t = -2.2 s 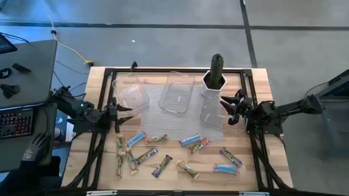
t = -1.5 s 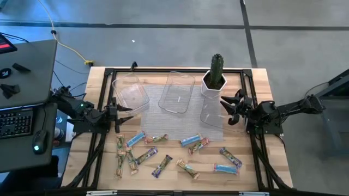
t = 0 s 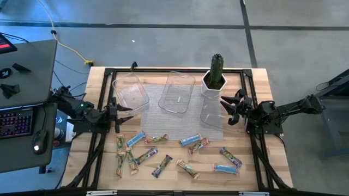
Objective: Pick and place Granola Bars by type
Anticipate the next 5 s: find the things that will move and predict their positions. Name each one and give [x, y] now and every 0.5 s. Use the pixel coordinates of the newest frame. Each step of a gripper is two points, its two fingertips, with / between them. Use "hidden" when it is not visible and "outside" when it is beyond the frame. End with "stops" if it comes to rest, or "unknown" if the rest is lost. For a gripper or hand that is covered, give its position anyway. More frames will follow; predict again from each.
light blue granola bar: [190, 140] [190, 140] [190, 140] [190, 140] [190, 140] [190, 140] [190, 140] [190, 140] [190, 140] [196, 127] hidden
robot's left gripper: [132, 109]/[133, 115] [133, 112]/[133, 119] [133, 112]/[133, 118] [129, 102]/[128, 107] [136, 98]/[138, 106] [146, 102]/[149, 111] [148, 104]/[150, 113] [149, 108]/[151, 116] stops
robot's right gripper: [220, 101]/[221, 98] [220, 101]/[221, 98] [221, 98]/[222, 96] [223, 95]/[225, 92] [220, 100]/[222, 96] [203, 122]/[203, 116] [194, 142]/[192, 137] [191, 142]/[189, 137] [191, 140]/[191, 137] [199, 127]/[199, 126] [218, 111]/[219, 110]

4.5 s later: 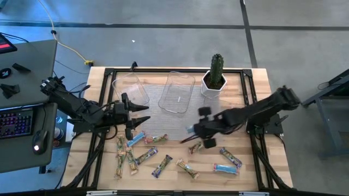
light blue granola bar: [196, 127] hidden hidden [213, 113] stops
robot's left gripper: [149, 108]/[151, 117] [149, 110]/[151, 118] [149, 109]/[151, 118] [149, 109]/[151, 118] [149, 109]/[151, 118] [150, 113]/[151, 120] [150, 115]/[151, 123] stops
robot's right gripper: [199, 127]/[199, 126] [218, 111]/[219, 110] [216, 113]/[218, 110] [198, 130]/[197, 125] [198, 159]/[197, 155] [194, 171]/[194, 167] [195, 175]/[195, 170] [195, 175]/[195, 171] [192, 175]/[193, 167] stops

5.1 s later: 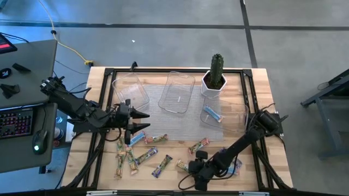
green and gold granola bar: [187, 169] [188, 165] [203, 143] hidden hidden hidden hidden [219, 121] stops
robot's left gripper: [150, 117]/[151, 125] [150, 117]/[151, 125] [150, 117]/[150, 125] [150, 117]/[151, 125] [150, 117]/[150, 125] [148, 116]/[149, 124] [153, 122]/[155, 130] [150, 133]/[152, 139] [124, 143]/[129, 147] [120, 143]/[126, 145] [118, 146]/[124, 149]
robot's right gripper: [192, 174]/[192, 168] [193, 170]/[194, 167] [205, 153]/[206, 151] [225, 122]/[226, 120] [226, 123]/[227, 122] [221, 120]/[223, 116] [201, 113]/[203, 108] [199, 113]/[200, 108] [199, 114]/[201, 108] [199, 113]/[201, 108] [198, 110]/[200, 105]

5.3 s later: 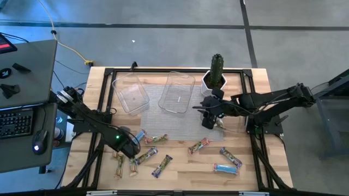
green and gold granola bar: [118, 148] hidden hidden hidden hidden [174, 145] [181, 145] [184, 145] [184, 145] [187, 144] [188, 144]
robot's left gripper: [117, 145]/[123, 148] [112, 148]/[118, 149] [113, 148]/[118, 149] [119, 150]/[122, 151] [154, 146]/[155, 149] [173, 145]/[173, 148] [181, 147]/[181, 149] [185, 146]/[184, 148] [183, 147]/[183, 150] [186, 146]/[186, 148] [189, 144]/[188, 146]
robot's right gripper: [198, 110]/[199, 104] [198, 111]/[199, 105] [196, 117]/[197, 111] [189, 127]/[188, 122] [192, 140]/[190, 134] [193, 143]/[191, 137] [192, 139]/[190, 133] [194, 143]/[191, 137] [193, 139]/[191, 134] [196, 144]/[194, 138] [195, 145]/[192, 139]

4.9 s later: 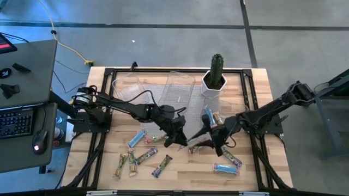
green and gold granola bar: [188, 144] [188, 144] [188, 144] [189, 143] [191, 142] [192, 142] [196, 142] [212, 123] [222, 115] [227, 117] [228, 117]
robot's left gripper: [188, 144]/[188, 146] [188, 144]/[187, 147] [189, 144]/[188, 146] [189, 143]/[188, 146] [189, 143]/[188, 146] [189, 141]/[188, 144] [190, 138]/[189, 141] [186, 143]/[185, 146] [183, 146]/[182, 149] [180, 148]/[179, 151] [150, 140]/[148, 144]
robot's right gripper: [195, 145]/[193, 139] [193, 145]/[191, 139] [193, 145]/[191, 140] [192, 144]/[192, 141] [193, 144]/[192, 142] [193, 142]/[193, 142] [196, 144]/[196, 143] [211, 118]/[211, 117] [219, 117]/[219, 116] [218, 119]/[219, 115] [205, 120]/[206, 115]

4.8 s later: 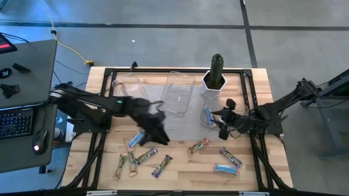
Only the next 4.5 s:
green and gold granola bar: [120, 166] [120, 166] [120, 166] [120, 166] [120, 166] [120, 166] [120, 166] [129, 166] [172, 131] [197, 117]
robot's left gripper: [168, 144]/[166, 146] [143, 136]/[143, 140] [147, 142]/[148, 146] [133, 154]/[133, 157] [119, 157]/[123, 162] [118, 161]/[122, 166] [120, 162]/[122, 164] [128, 165]/[130, 167] [181, 128]/[182, 130] [210, 110]/[210, 112]
robot's right gripper: [209, 119]/[210, 114] [205, 118]/[205, 113] [200, 127]/[200, 120] [195, 129]/[196, 122] [195, 130]/[196, 122] [196, 130]/[196, 123] [196, 132]/[196, 125] [196, 132]/[196, 125] [203, 139]/[202, 132] [218, 148]/[218, 142]

